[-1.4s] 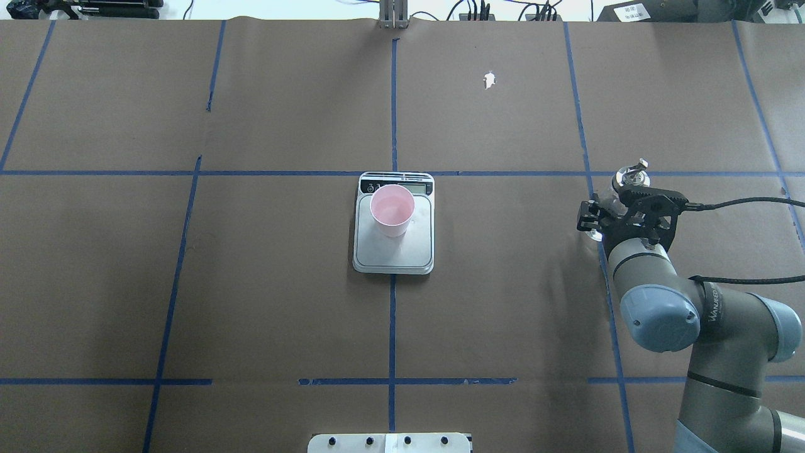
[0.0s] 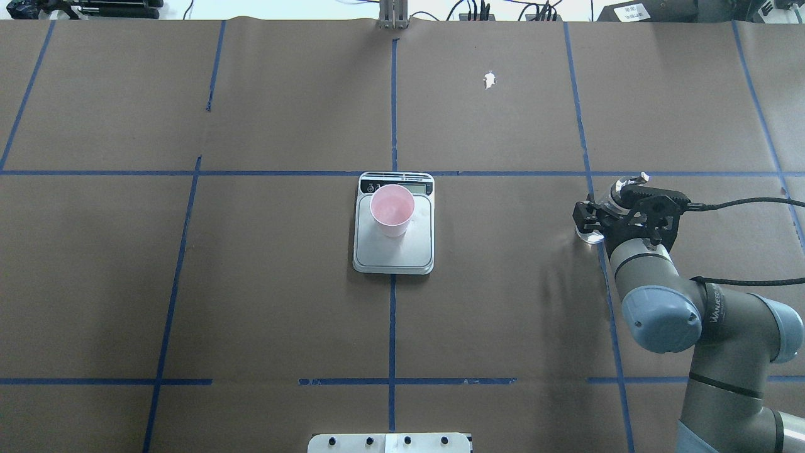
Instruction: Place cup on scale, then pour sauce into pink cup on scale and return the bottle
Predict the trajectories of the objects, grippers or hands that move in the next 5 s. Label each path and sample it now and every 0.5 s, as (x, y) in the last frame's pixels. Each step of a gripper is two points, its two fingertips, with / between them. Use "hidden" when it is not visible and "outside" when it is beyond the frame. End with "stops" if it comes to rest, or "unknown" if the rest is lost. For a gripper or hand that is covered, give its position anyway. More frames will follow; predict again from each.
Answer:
robot's right gripper: (591, 198)/(641, 206) (588, 201)/(639, 208) (593, 219)/(644, 224) (604, 243)/(657, 246) (630, 258)/(687, 260) (657, 244)/(719, 246) (698, 221)/(764, 219) (753, 211)/outside outside outside outside

